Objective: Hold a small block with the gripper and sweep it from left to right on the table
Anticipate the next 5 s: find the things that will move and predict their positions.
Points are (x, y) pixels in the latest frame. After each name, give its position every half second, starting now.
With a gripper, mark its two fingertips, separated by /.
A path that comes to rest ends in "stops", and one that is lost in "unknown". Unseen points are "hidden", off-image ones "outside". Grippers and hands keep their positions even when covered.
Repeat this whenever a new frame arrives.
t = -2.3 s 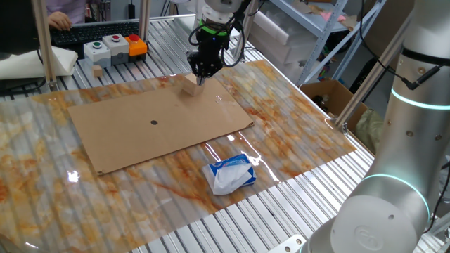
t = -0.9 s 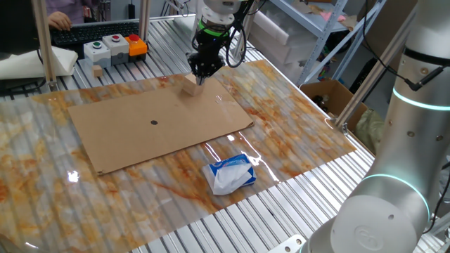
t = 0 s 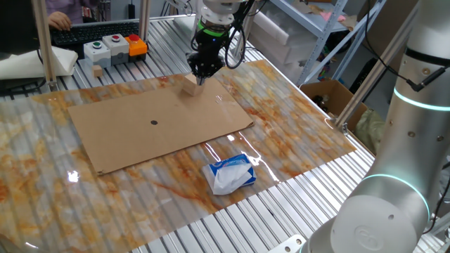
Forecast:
gripper: (199, 84)/(199, 84) (199, 84)/(200, 84) (195, 83)/(204, 84) (189, 76)/(210, 77) (186, 68)/(208, 69) (187, 62)/(204, 63) (185, 54)/(206, 55) (182, 51)/(202, 51) (182, 56)/(202, 54) (181, 61)/(199, 57) (181, 65)/(199, 61)

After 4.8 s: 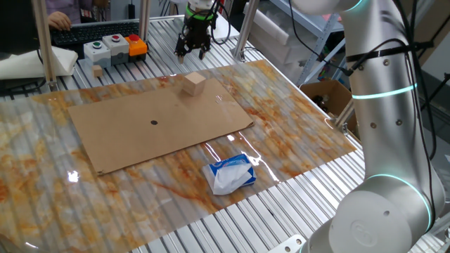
gripper: (181, 64)/(199, 60) (183, 65)/(201, 61) (182, 68)/(203, 62) (181, 70)/(203, 64) (181, 70)/(203, 64) (183, 71)/(201, 66) (181, 70)/(202, 65) (182, 71)/(202, 63) (181, 72)/(201, 63) (181, 75)/(201, 66) (180, 79)/(200, 71)

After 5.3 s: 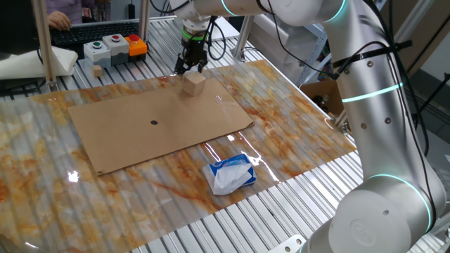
wooden cube block: (194, 84) (194, 84) (195, 84) (195, 84) (194, 84) (191, 85) (188, 85) (184, 85) (177, 86) (179, 93) (180, 99)
gripper: (180, 80)/(200, 72) (181, 82)/(197, 76) (181, 82)/(197, 76) (183, 83)/(195, 78) (183, 83)/(195, 78) (181, 83)/(193, 78) (176, 83)/(188, 79) (172, 83)/(186, 78) (165, 86)/(179, 83) (169, 92)/(184, 88) (161, 88)/(180, 84)

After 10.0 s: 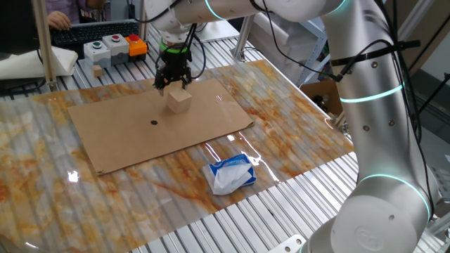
wooden cube block: (179, 100) (178, 102) (177, 103) (177, 103) (177, 103) (177, 103) (176, 104) (175, 105) (174, 106) (170, 109) (167, 112)
gripper: (163, 95)/(183, 91) (161, 97)/(181, 93) (161, 99)/(181, 94) (162, 100)/(181, 93) (162, 100)/(181, 93) (162, 101)/(181, 94) (166, 105)/(184, 98) (164, 105)/(181, 99) (164, 106)/(178, 101) (161, 109)/(176, 103) (157, 111)/(172, 106)

